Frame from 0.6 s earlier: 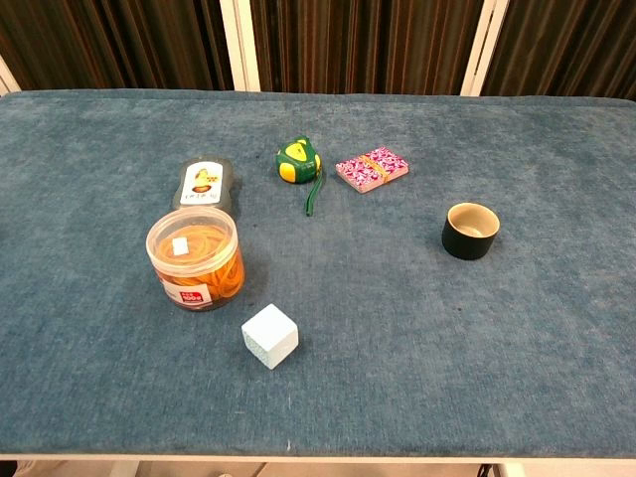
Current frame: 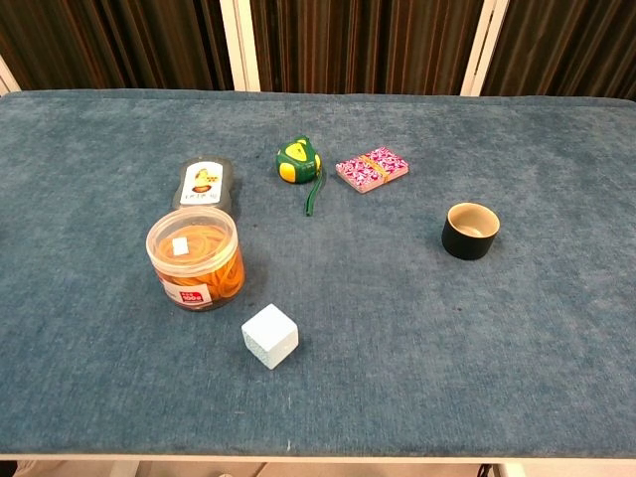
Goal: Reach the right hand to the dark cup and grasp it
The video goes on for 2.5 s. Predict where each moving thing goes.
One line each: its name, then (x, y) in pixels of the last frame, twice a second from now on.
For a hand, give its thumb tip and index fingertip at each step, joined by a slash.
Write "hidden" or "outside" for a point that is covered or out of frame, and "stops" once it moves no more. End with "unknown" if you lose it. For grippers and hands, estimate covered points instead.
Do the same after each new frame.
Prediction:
dark cup with beige interior: (470, 232) (470, 232) (470, 232) (470, 232) (464, 230) (455, 217)
right robot hand: outside outside (571, 252)/(521, 169) (498, 250)/(462, 192) (482, 248)/(457, 204) (472, 235)/(448, 191)

